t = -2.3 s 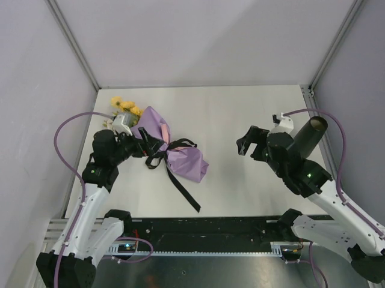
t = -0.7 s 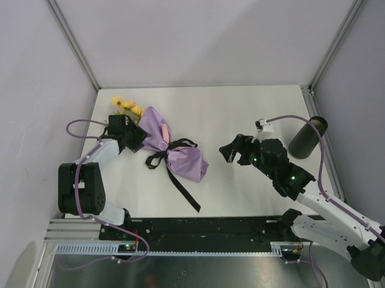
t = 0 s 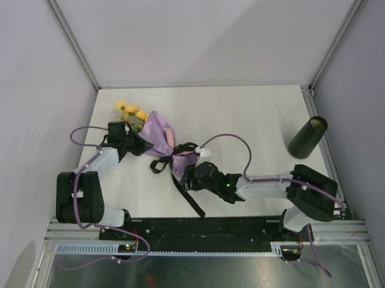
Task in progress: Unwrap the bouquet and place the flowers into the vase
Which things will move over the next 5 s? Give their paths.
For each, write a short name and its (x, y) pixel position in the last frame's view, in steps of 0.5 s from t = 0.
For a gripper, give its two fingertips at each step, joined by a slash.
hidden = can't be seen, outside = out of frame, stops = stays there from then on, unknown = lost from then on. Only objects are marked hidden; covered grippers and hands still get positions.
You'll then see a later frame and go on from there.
bunch of yellow and pink flowers: (138, 124) (140, 124) (138, 125) (137, 126) (138, 127) (138, 127) (136, 128) (133, 127) (131, 127) (130, 129) (134, 128)
black ribbon: (175, 168) (176, 169) (177, 169) (178, 168) (179, 166) (179, 164) (187, 162) (193, 156) (201, 150) (212, 141) (210, 153)
robot's left gripper: (153, 145)/(153, 145) (154, 146)/(154, 146) (154, 147)/(154, 147) (154, 147)/(154, 147) (152, 147)/(152, 147) (151, 148)/(151, 148) (149, 149)/(149, 149) (146, 150)/(146, 150) (144, 149)/(144, 149) (148, 147)/(148, 147) (151, 148)/(151, 148)
robot's right gripper: (180, 181)/(191, 179) (166, 180)/(173, 178) (173, 177)/(178, 176) (176, 177)/(177, 177) (173, 165)/(173, 165) (191, 161)/(191, 161) (208, 155)/(208, 155) (236, 143)/(236, 143) (268, 135)/(268, 135) (285, 122)/(285, 122) (263, 130)/(265, 131)

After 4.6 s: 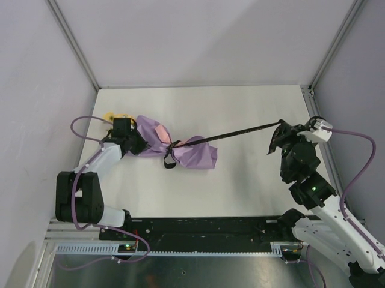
purple wrapping paper: (171, 145) (177, 152) (178, 154) stops
bunch of yellow and pink flowers: (130, 129) (135, 127) (137, 128) (138, 128) (138, 128) (138, 128) stops
black ribbon: (214, 139) (208, 158) (205, 159) (203, 160) (204, 160) (204, 160) (202, 162) (200, 163) (199, 164) (200, 165) (203, 163)
robot's left gripper: (149, 146)/(149, 146) (153, 148)/(153, 148) (156, 149)/(156, 149) (157, 150)/(157, 150) (157, 150)/(157, 150) (155, 150)/(155, 150) (156, 150)/(156, 150) (153, 150)/(153, 150) (152, 151)/(152, 151) (153, 151)/(153, 151) (148, 150)/(148, 150)
robot's right gripper: (285, 122)/(285, 122) (251, 137)/(258, 140) (202, 150)/(211, 150) (176, 150)/(183, 150) (177, 156)/(179, 156) (183, 151)/(183, 151) (193, 152)/(193, 152) (194, 150)/(194, 150) (187, 153)/(192, 152) (176, 165)/(182, 164) (185, 154)/(185, 154)

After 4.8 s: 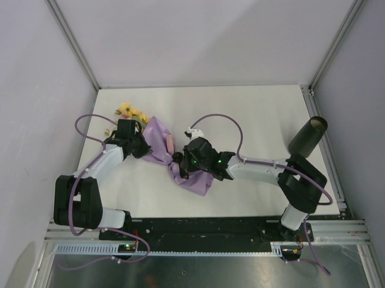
purple wrapping paper: (177, 157) (174, 152) (172, 148) (173, 152) (175, 156) (176, 158) (177, 159) (179, 161) (183, 162) (183, 165) (184, 167)
bunch of yellow and pink flowers: (137, 126) (134, 125) (131, 124) (133, 125) (135, 126) (137, 126) (138, 126) (140, 127) (142, 127) (143, 128) (144, 131)
black ribbon: (200, 165) (210, 159) (220, 152) (215, 157) (210, 162) (209, 163) (208, 162) (208, 163) (210, 166) stops
robot's left gripper: (151, 151)/(151, 151) (145, 150)/(145, 150) (146, 146)/(146, 146) (151, 147)/(151, 147) (149, 147)/(156, 144) (155, 161)/(167, 155) (160, 160)/(170, 154) (167, 157)/(167, 157) (170, 157)/(170, 157) (171, 160)/(171, 160) (172, 162)/(172, 162)
robot's right gripper: (182, 164)/(182, 164) (197, 154)/(197, 154) (234, 135)/(234, 135) (219, 135)/(228, 136) (184, 155)/(193, 152) (179, 170)/(182, 167) (180, 178)/(180, 178) (183, 181)/(185, 180) (180, 162)/(189, 159) (178, 167)/(182, 165) (182, 170)/(186, 168)

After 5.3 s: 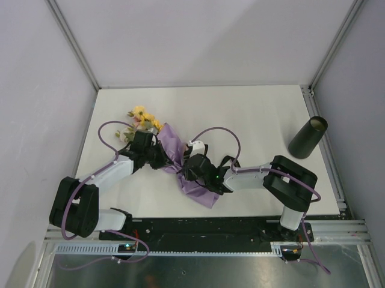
purple wrapping paper: (185, 167) (185, 165) (184, 163) (184, 163) (183, 164) (183, 164) (183, 163) (182, 163) stops
black ribbon: (211, 167) (211, 166) (210, 166) (210, 166) (210, 166) (210, 166) (210, 164) (210, 163) (211, 161) stops
robot's left gripper: (172, 163)/(172, 163) (173, 162)/(173, 162) (170, 160)/(170, 160) (170, 160)/(170, 160) (170, 160)/(170, 160) (165, 160)/(173, 155) (159, 158)/(167, 153) (163, 156)/(164, 156) stops
robot's right gripper: (184, 170)/(187, 169) (187, 168)/(191, 167) (189, 160)/(197, 160) (179, 165)/(187, 166) (176, 165)/(183, 167) (176, 160)/(183, 163) (173, 165)/(179, 168) (174, 163)/(179, 166) (177, 162)/(177, 162) stops

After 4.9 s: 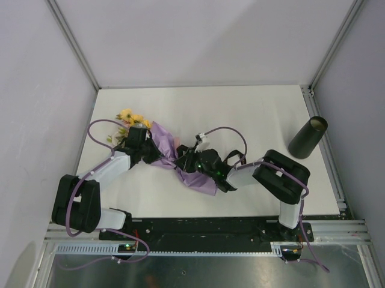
black ribbon: (211, 159) (211, 159) (211, 159) (211, 159) (210, 159) (210, 159) (206, 157) (200, 154) (204, 133) (232, 91) (256, 69)
robot's right gripper: (175, 161)/(176, 161) (176, 160)/(181, 162) (175, 160)/(181, 162) (179, 162)/(180, 162) (178, 162)/(178, 162) (171, 162)/(171, 162) (167, 154)/(167, 154) (180, 133)/(180, 133) (214, 91)/(214, 91) (267, 28)/(267, 28) outside

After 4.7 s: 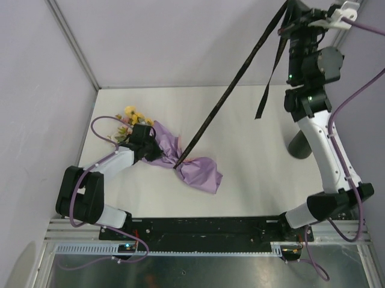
purple wrapping paper: (183, 160) (183, 159) (184, 159) (184, 158) (184, 158) (183, 158) (184, 159) (184, 159) (184, 156) (184, 152) (184, 149)
bunch of yellow and pink flowers: (138, 130) (138, 130) (139, 129) (139, 128) (139, 128) (139, 128) (139, 128) (139, 128) (139, 126) (140, 123) (140, 120)
black ribbon: (248, 66) (263, 72) (264, 95) (260, 115) (259, 118) (259, 118) (259, 115) (259, 111) stops
robot's left gripper: (164, 155)/(164, 154) (164, 154)/(165, 154) (164, 153)/(165, 152) (162, 152)/(166, 149) (159, 148)/(169, 142) (154, 148)/(165, 142) (152, 147)/(163, 141) (151, 149)/(163, 143) (143, 154)/(155, 146) (148, 162)/(158, 154) (149, 151)/(158, 144)
robot's right gripper: outside outside (284, 37)/(284, 37) (264, 81)/(271, 85) (227, 128)/(236, 130) (216, 137)/(224, 140) (219, 125)/(225, 130) (236, 100)/(240, 106) (225, 96)/(231, 101) (197, 134)/(204, 134) (184, 147)/(191, 147)

